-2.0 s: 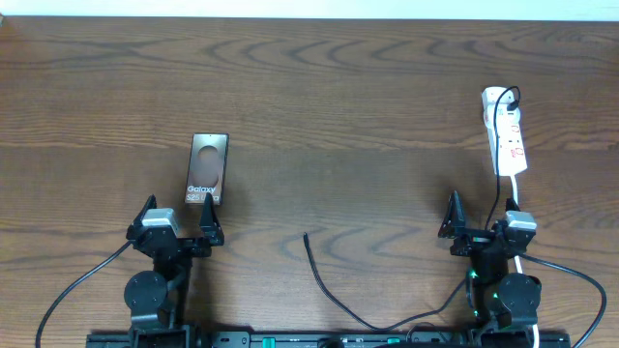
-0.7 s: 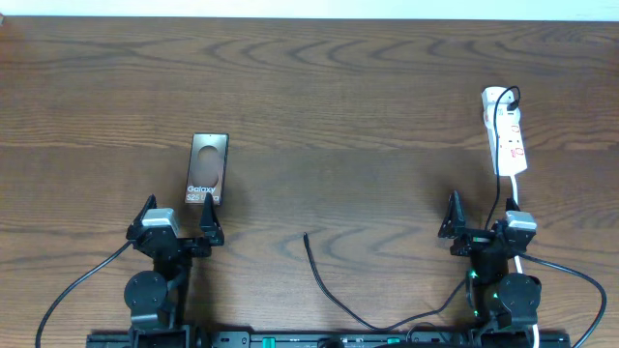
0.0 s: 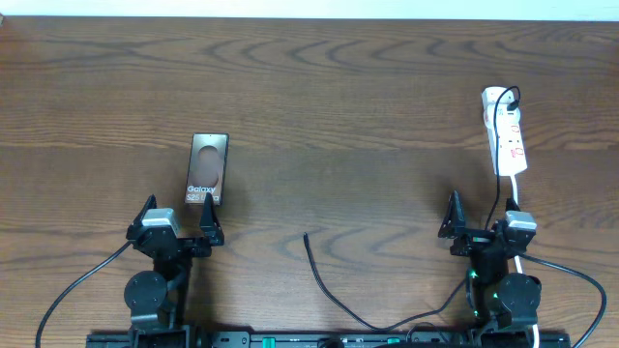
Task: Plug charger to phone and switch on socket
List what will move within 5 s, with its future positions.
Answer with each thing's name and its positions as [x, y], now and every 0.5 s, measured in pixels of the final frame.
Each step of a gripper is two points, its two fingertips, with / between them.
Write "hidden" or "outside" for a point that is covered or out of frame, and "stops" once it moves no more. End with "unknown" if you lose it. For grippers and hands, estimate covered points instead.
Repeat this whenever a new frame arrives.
robot's left gripper: [158, 199]/[209, 197] [158, 199]/[210, 197] [158, 198]/[210, 197] [158, 199]/[210, 197] [158, 199]/[210, 197] [153, 189]/[207, 187] [150, 135]/[204, 132] [151, 115]/[205, 114] [165, 134]/[214, 133] [164, 129]/[214, 127] [165, 128]/[213, 126]

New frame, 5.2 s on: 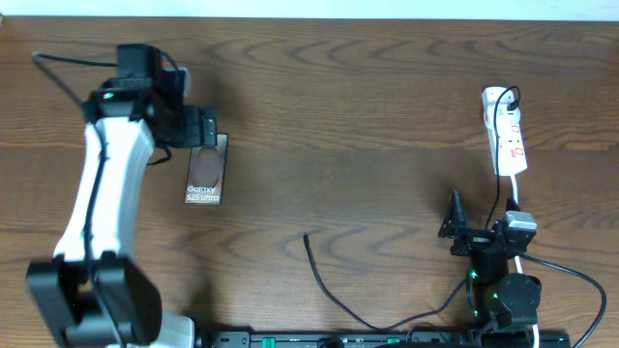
robot's left gripper: [169, 134]/[216, 133] [189, 147]/[234, 149] [187, 147]/[232, 149] [184, 154]/[228, 157] [185, 158]/[229, 160] [185, 153]/[229, 155] [187, 158]/[230, 161] stops

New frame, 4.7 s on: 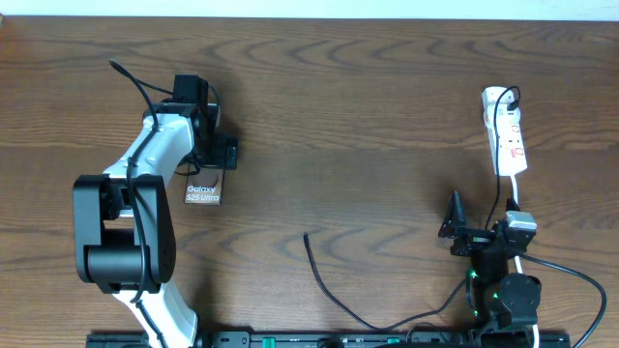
robot's left gripper: [186, 159]/[228, 162] [186, 159]/[228, 162] [186, 159]/[228, 162] [186, 159]/[228, 161] [187, 163]/[229, 166] [188, 165]/[230, 167] stops

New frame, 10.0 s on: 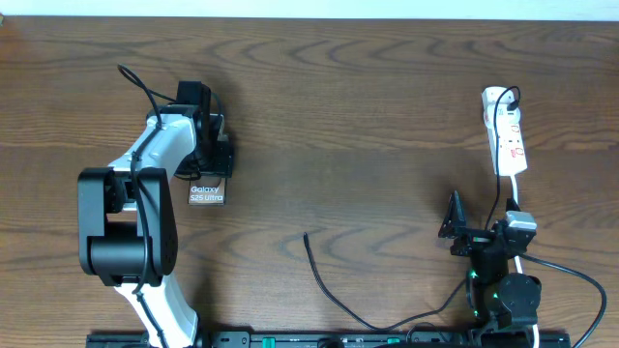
Galaxy S25 Ultra phone: [209, 169] [209, 169] [208, 165] [206, 159] [205, 152] [225, 144] [261, 134] [249, 127] [245, 124] stops
robot's left gripper: [195, 170]/[225, 173] [195, 170]/[225, 173] [195, 170]/[225, 172] [193, 166]/[223, 169] [186, 152]/[218, 153] [215, 148]/[245, 140] [256, 145]/[271, 120] [249, 141]/[247, 103] [246, 139]/[243, 101] stops

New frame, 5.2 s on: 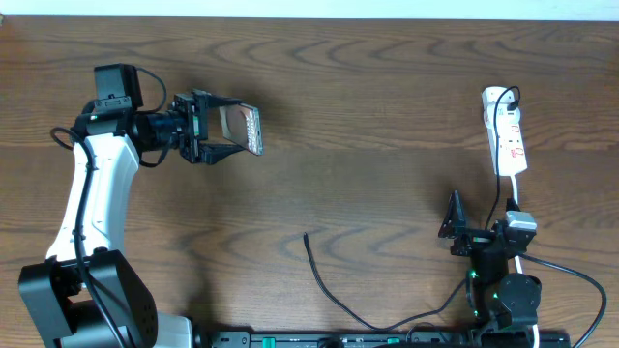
Galaxy S25 Ultra phone: [241, 128] [228, 141] [228, 144] [229, 147] [235, 151] [238, 152] [248, 154] [257, 155] [261, 156] [267, 157] [267, 157]
robot's left gripper: [240, 141]/[240, 104] [227, 155]/[231, 120] [226, 158]/[233, 124] [226, 161]/[234, 127] [232, 166]/[238, 132] [237, 166]/[242, 132] [246, 167]/[252, 133] [254, 170]/[261, 136] [259, 170]/[267, 137] [264, 171]/[272, 138] [264, 171]/[272, 138]
robot's right gripper: [455, 194]/[506, 200] [450, 195]/[498, 200] [434, 150]/[484, 144] [366, 91]/[380, 88] [308, 122]/[320, 127] [285, 138]/[300, 138] [262, 154]/[283, 153] [259, 156]/[283, 158] [263, 156]/[280, 157] stops

